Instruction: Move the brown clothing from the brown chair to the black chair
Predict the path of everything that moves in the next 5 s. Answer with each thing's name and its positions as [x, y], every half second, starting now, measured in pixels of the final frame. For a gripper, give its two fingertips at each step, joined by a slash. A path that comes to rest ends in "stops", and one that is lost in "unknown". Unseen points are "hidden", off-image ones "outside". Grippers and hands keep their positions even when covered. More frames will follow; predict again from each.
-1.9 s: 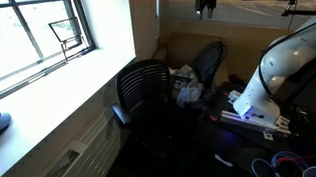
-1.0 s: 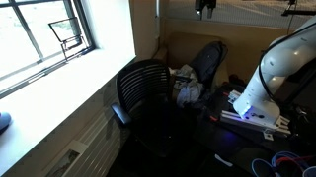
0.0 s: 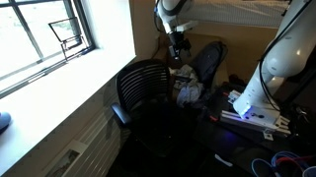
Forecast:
gripper: [189, 57]/[180, 63] [187, 68]/[177, 74] [186, 72]/[175, 77] [194, 68]/[183, 70] [204, 66]/[193, 66] [192, 63]/[184, 60] [191, 63]/[183, 60] [195, 74]/[188, 73] [193, 75]/[187, 73] [198, 81]/[194, 79] [200, 81]/[199, 80]

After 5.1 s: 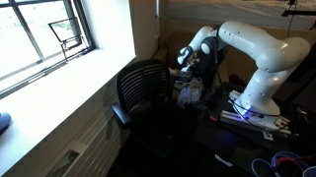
brown clothing: [186, 78] [186, 77] [184, 68] [181, 56] [182, 53] [184, 32] [174, 17] [160, 23] [146, 33] [136, 42] [142, 52]
gripper: [200, 81]/[199, 80] [197, 74]/[196, 74] [190, 52]/[190, 52] [187, 34]/[186, 34] [189, 31]/[188, 30] [188, 5]/[188, 4] outside outside [149, 3]/[148, 3] outside outside

